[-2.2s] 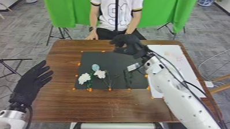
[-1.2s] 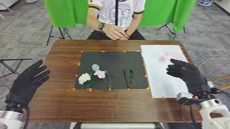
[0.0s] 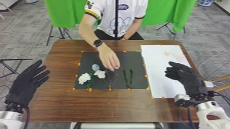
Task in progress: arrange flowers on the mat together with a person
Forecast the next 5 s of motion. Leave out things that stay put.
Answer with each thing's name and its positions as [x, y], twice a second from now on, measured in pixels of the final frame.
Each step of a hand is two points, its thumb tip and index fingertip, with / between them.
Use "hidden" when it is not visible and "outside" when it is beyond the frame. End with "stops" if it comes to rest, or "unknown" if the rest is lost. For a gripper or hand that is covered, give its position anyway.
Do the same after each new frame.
pink flower head: [115, 67] [111, 71] stops
pale pink flower head: [180, 58] [180, 58] [180, 58] hidden [180, 58] [179, 59] [179, 59] [157, 60] [129, 63] [128, 65] [127, 65]
right robot hand: [180, 71]/[169, 62] [177, 71]/[169, 63] [172, 71]/[169, 64] [174, 65]/[173, 56] [179, 62]/[180, 52] [178, 62]/[179, 53] [178, 61]/[179, 53] [158, 62]/[156, 55] [131, 64]/[128, 58] [129, 65]/[125, 59] [130, 65]/[125, 58]
human hand on the left: [115, 66]/[118, 67] [105, 56]/[106, 58] [95, 35]/[91, 38] [99, 39]/[95, 41] stops

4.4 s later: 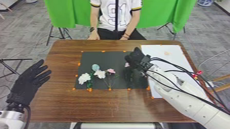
peach flower head: [167, 54] [167, 54] [167, 54] [167, 54] hidden [167, 54] [167, 54] [167, 54] [149, 65] [140, 74] [140, 74]
right robot hand: [129, 65]/[125, 59] [130, 65]/[125, 58] [130, 65]/[125, 58] [133, 62]/[129, 54] [146, 55]/[141, 47] [176, 65]/[168, 56] [183, 70]/[174, 61] [183, 71]/[173, 62] [181, 71]/[172, 62] [180, 70]/[170, 61] [179, 70]/[169, 61]
human hand on the left: [99, 39]/[95, 41] [99, 39]/[95, 41] [99, 39]/[95, 41] [99, 39]/[95, 41] [99, 38]/[96, 41] [100, 35]/[98, 38] [133, 37]/[136, 40] [160, 51]/[164, 51] [148, 59]/[153, 60] [119, 51]/[121, 53] [94, 36]/[91, 40]

